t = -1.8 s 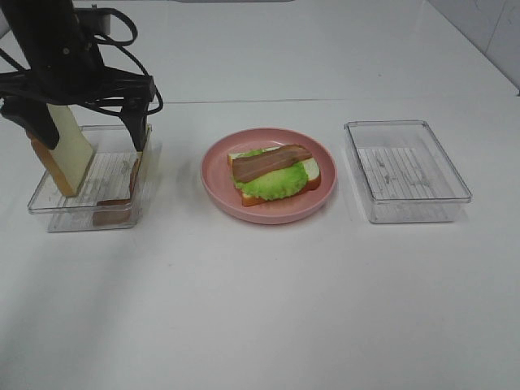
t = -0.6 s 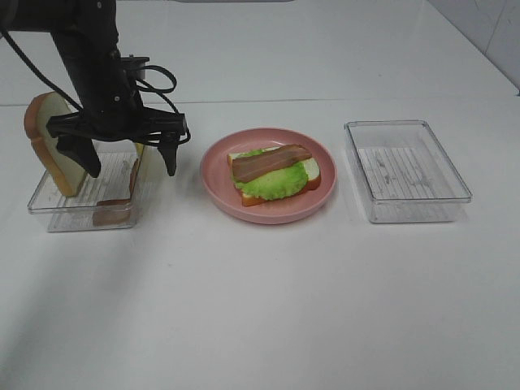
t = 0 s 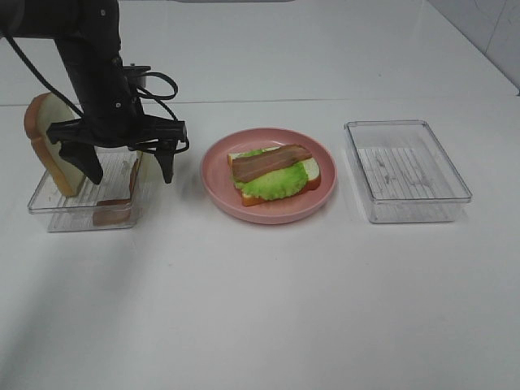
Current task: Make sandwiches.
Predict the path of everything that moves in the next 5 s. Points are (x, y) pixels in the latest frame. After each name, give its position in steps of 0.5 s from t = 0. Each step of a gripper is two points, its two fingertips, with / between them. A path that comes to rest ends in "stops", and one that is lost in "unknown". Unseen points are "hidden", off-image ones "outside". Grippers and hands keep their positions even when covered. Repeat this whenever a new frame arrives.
bacon strip: (123, 202) (123, 202) (120, 202) (125, 188) (174, 142) (262, 95) (313, 106) (316, 155) (295, 160) (275, 165) (268, 166)
black two-finger gripper: (97, 184)/(168, 183) (121, 183)/(151, 181) (127, 182)/(142, 183) (133, 167)/(139, 169) (170, 116)/(176, 117) (250, 66)/(256, 65) (298, 79)/(305, 77) (301, 131)/(307, 128) (277, 139)/(284, 136) (253, 147)/(261, 145) (227, 144)/(275, 130)

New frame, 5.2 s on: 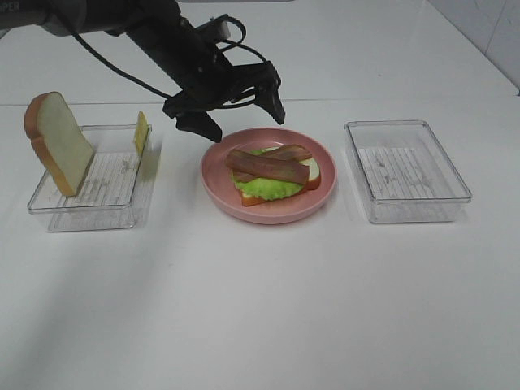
yellow cheese slice: (141, 134) (141, 134) (141, 134) (141, 134) (141, 134) (141, 134) (141, 134) (141, 135) (144, 134) (185, 112) (226, 89)
black two-finger gripper: (219, 141)/(282, 124) (185, 86)/(255, 80) (124, 61)/(200, 64) (85, 93)/(162, 97) (96, 126)/(166, 131) (104, 135)/(162, 136) (112, 144)/(159, 141) (123, 147)/(152, 144) (142, 138)/(147, 139) (181, 107)/(187, 108) (221, 77)/(226, 77)

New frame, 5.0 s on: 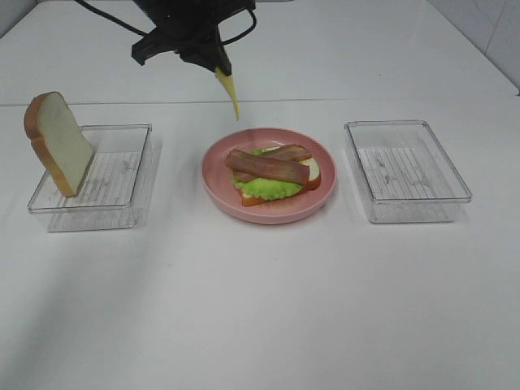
yellow cheese slice: (228, 88) (296, 103) (310, 136) (301, 155) (291, 164) (280, 162) (274, 162) stops
black two-finger gripper: (223, 75)/(229, 75) (292, 90)/(298, 89) (306, 127)/(313, 124) (289, 150)/(295, 149) (272, 159)/(279, 160) (261, 159)/(268, 160) (238, 144)/(269, 141) (208, 116)/(278, 110) (115, 71)/(192, 72) (35, 48)/(117, 45) (0, 84)/(76, 87)

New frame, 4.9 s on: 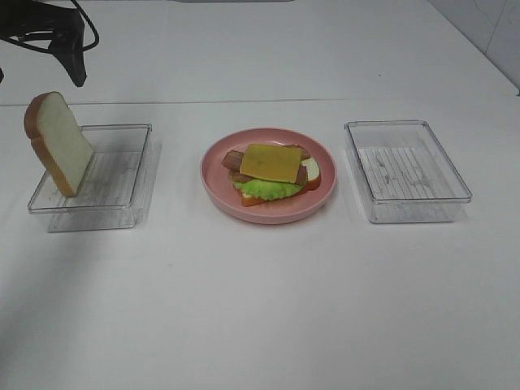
white bread slice: (59, 144) (59, 144) (59, 144) (59, 144) (59, 144) (66, 144) (117, 100) (227, 64) (285, 111) (286, 136) (283, 149)
black two-finger gripper: (0, 83)/(80, 86) (0, 90)/(63, 92) (5, 122)/(80, 125) (17, 133)/(84, 136) (31, 126)/(74, 128) (45, 124)/(68, 127) (99, 82)/(118, 83) (201, 52)/(219, 48) (261, 99)/(277, 95) (261, 125)/(278, 120) (250, 141)/(283, 127)

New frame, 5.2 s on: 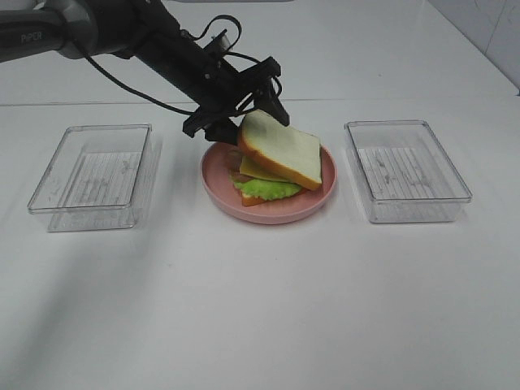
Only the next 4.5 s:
black two-finger gripper: (242, 145)/(287, 125) (213, 140)/(275, 115) (170, 98)/(240, 89) (127, 55)/(204, 55) outside outside outside outside outside outside

